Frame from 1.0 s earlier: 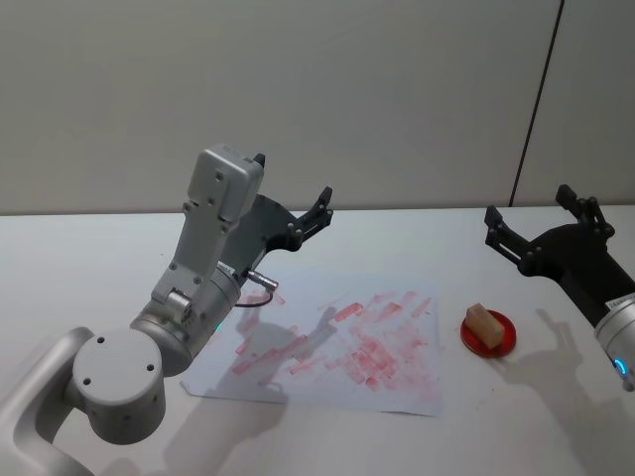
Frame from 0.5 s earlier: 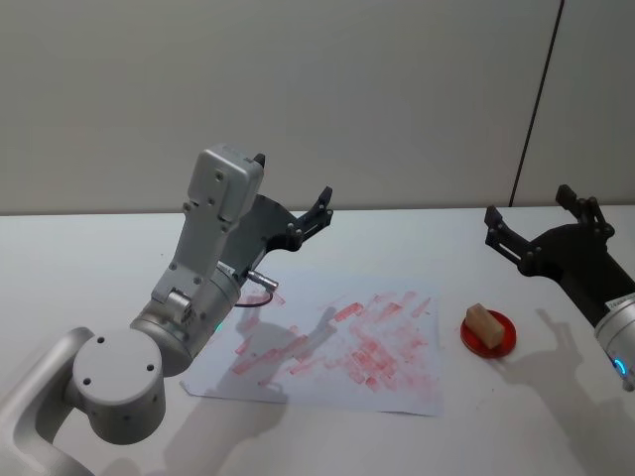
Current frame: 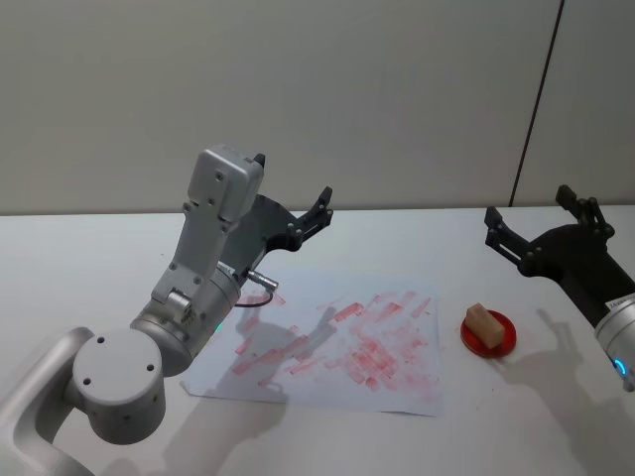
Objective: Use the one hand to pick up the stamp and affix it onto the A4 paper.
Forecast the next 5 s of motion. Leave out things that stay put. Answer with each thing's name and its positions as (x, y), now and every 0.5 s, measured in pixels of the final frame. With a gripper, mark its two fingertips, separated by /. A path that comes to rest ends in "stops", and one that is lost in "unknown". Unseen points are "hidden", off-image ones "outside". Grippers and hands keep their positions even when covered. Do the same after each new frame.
wooden stamp: (484, 326) (484, 326) (484, 326) (484, 326) (484, 326) (484, 326) (481, 326) (468, 311) (439, 294) (403, 308) (367, 323)
robot's right gripper: (494, 223)/(559, 203) (503, 248)/(567, 229) (497, 291)/(556, 270) (476, 318)/(530, 296) (458, 334)/(510, 309) (456, 337)/(498, 316) (467, 332)/(485, 323) (466, 319)/(478, 313) (417, 274)/(429, 267) (367, 295)/(378, 287) (359, 328)/(369, 321)

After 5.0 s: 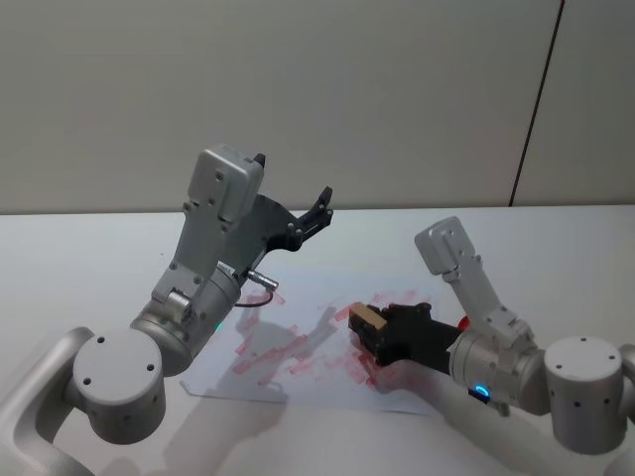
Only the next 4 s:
wooden stamp: (367, 323) (368, 337) (370, 329) (389, 292) (440, 296) (483, 302) (489, 315) (486, 325) (485, 327)
robot's right gripper: (359, 328)/(369, 321) (361, 344)/(370, 336) (360, 343)/(370, 335) (382, 286)/(393, 279) (443, 290)/(455, 284) (475, 305)/(487, 299) (481, 317)/(492, 311) (470, 325)/(496, 310) (460, 333)/(507, 307)

